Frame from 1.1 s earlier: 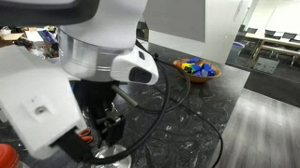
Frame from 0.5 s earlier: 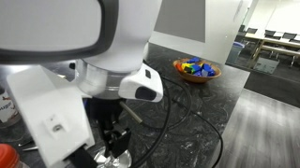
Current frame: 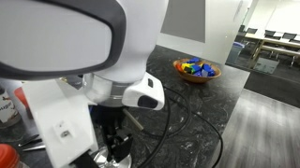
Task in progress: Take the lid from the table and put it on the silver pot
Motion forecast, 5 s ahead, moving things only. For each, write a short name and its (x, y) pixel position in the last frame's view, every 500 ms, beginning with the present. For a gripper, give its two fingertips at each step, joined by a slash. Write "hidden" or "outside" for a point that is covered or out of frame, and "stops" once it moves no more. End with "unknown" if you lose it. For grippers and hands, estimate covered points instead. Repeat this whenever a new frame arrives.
silver pot lid: (111, 161) (111, 161) (111, 161) (111, 161) (111, 161) (112, 161) (113, 161) (114, 161) (112, 159) (111, 156) (107, 147)
black robot gripper: (109, 161)/(119, 162) (111, 160)/(122, 164) (115, 160)/(126, 166) (112, 160)/(122, 166) (109, 159)/(118, 166) (110, 159)/(117, 166) (111, 159)/(116, 165) (112, 159)/(116, 164) (111, 156)/(114, 161) (110, 153)/(113, 158) (106, 143)/(109, 148)

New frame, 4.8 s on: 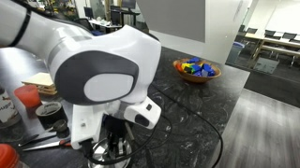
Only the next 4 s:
silver pot lid: (110, 154) (102, 135) (94, 116) (95, 111) (97, 109) (98, 109) (100, 109) stops
black robot gripper: (110, 151)/(112, 156) (101, 132)/(104, 136) (93, 112)/(95, 115) (93, 108)/(96, 111) (95, 106)/(98, 108) (97, 106)/(100, 108) (98, 105)/(102, 108) (98, 106)/(104, 108) (90, 103)/(107, 104)

